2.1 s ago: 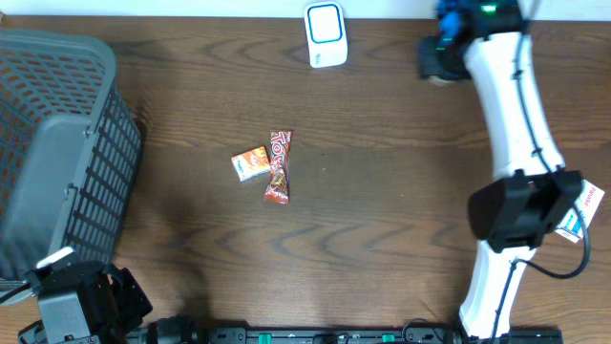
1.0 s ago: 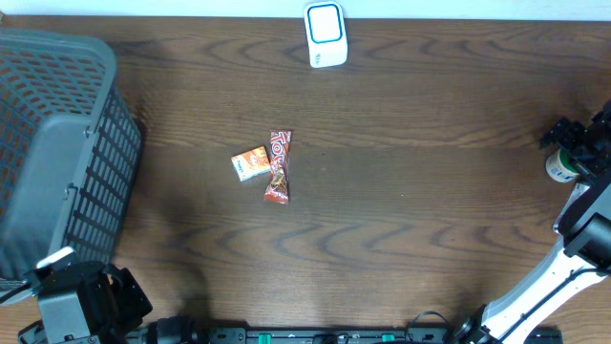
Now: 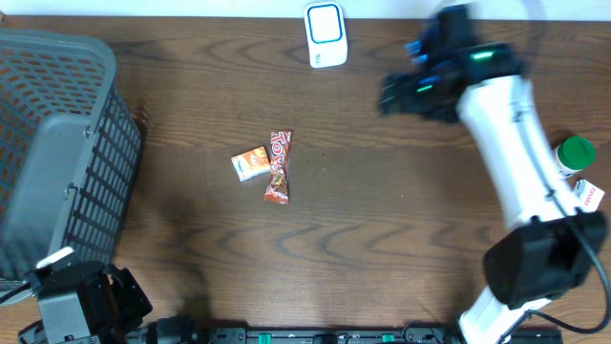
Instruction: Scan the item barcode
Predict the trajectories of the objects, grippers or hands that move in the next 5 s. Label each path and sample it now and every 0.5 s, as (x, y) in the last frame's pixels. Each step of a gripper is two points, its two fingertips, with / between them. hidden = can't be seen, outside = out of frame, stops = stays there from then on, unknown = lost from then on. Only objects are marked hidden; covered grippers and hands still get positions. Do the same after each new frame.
right gripper: (383, 108)/(388, 83) (320, 152)/(333, 139) (274, 183)/(299, 188) (267, 182)/(296, 187) (266, 177)/(297, 180) (270, 180)/(289, 182) (272, 186)/(293, 191) (272, 191)/(300, 199) (270, 181)/(305, 188) (264, 188)/(296, 194) (269, 176)/(294, 180)

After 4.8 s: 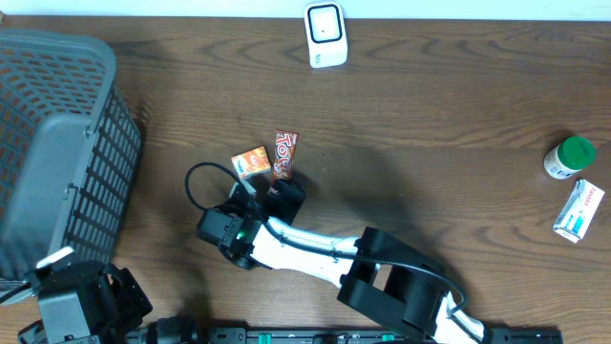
red wrapped candy bar: (283, 167) (283, 167) (290, 147) hidden (262, 238) (282, 232) (297, 227) (300, 226) (300, 226) (299, 233) (299, 234)
small orange packet: (251, 163) (251, 163) (250, 164) (235, 170) stops
right gripper: (267, 185)/(293, 188) (270, 166)/(294, 170) (282, 166)/(296, 169) (263, 206)/(274, 212) (264, 236)/(272, 239) (301, 229)/(308, 231) (317, 225)/(332, 221) (314, 223)/(337, 220) (303, 235)/(325, 227) (300, 259)/(322, 245) (287, 248)/(308, 230)

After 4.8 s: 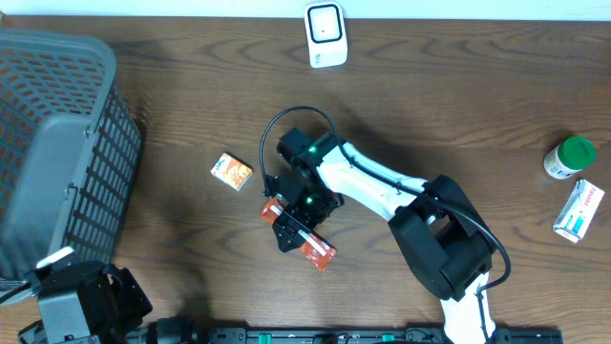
red wrapped candy bar: (299, 233) (299, 235) (299, 236) (302, 228) (307, 214) (280, 227) (293, 232) (310, 198) (336, 109) (356, 47) (356, 35)
right gripper: (284, 248)/(307, 229) (292, 247)/(310, 231) (299, 246)/(313, 232) (304, 237)/(314, 226) (309, 224)/(318, 214) (286, 236)/(294, 225) (299, 240)/(305, 228) (313, 206)/(319, 194) (336, 115)/(344, 106) (351, 52)/(362, 45) (351, 41)/(363, 35)

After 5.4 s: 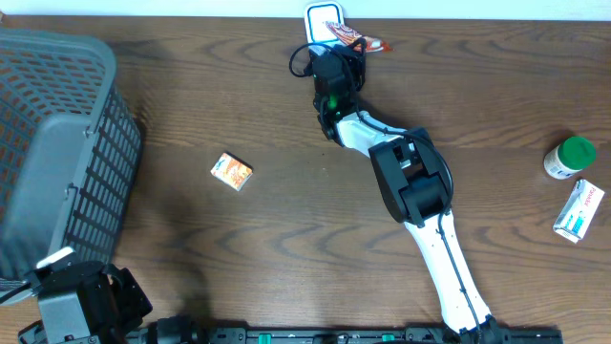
red wrapped candy bar: (356, 37) (351, 31) (349, 33) (357, 41) (417, 73) (476, 106) (523, 151) (534, 180) (541, 187) hidden (540, 187)
right gripper: (351, 45)/(363, 40) (346, 40)/(359, 33) (345, 41)/(356, 35) (353, 49)/(364, 43) (412, 80)/(424, 77) (471, 112)/(484, 111) (515, 155)/(529, 158) (521, 173)/(544, 183) (484, 154)/(519, 166) (330, 124)/(347, 102) (230, 145)/(256, 135)

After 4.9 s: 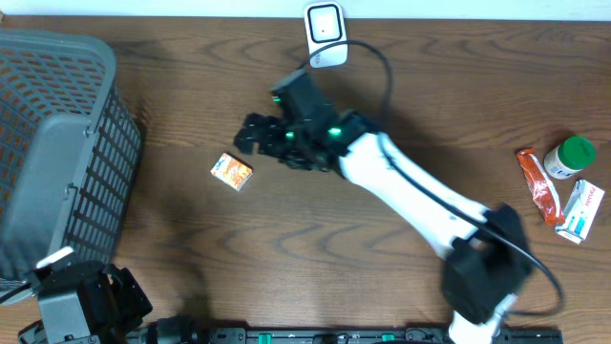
small orange packet: (231, 171) (231, 171) (231, 171) (232, 172) (239, 178) (279, 186) (298, 189) (298, 189) hidden hidden (282, 194)
right gripper: (238, 145)/(255, 124) (205, 143)/(258, 170) (206, 148)/(255, 181) (209, 156)/(255, 185) (220, 165)/(258, 186) (267, 164)/(306, 174) (296, 157)/(330, 161) (305, 167)/(334, 173) (276, 210)/(307, 210) (256, 222)/(285, 218) (248, 204)/(265, 189)

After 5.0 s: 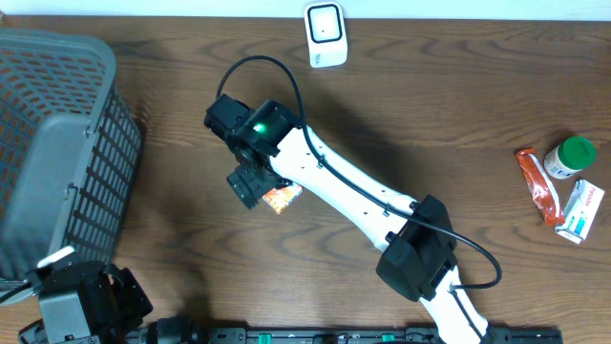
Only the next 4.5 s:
right gripper: (248, 204)/(265, 189) (264, 194)/(284, 179) (265, 194)/(287, 179) (273, 208)/(295, 190) (274, 206)/(296, 189) (270, 196)/(292, 182) (270, 200)/(294, 185) (268, 206)/(291, 189) (263, 214)/(285, 194) (259, 222)/(279, 199)

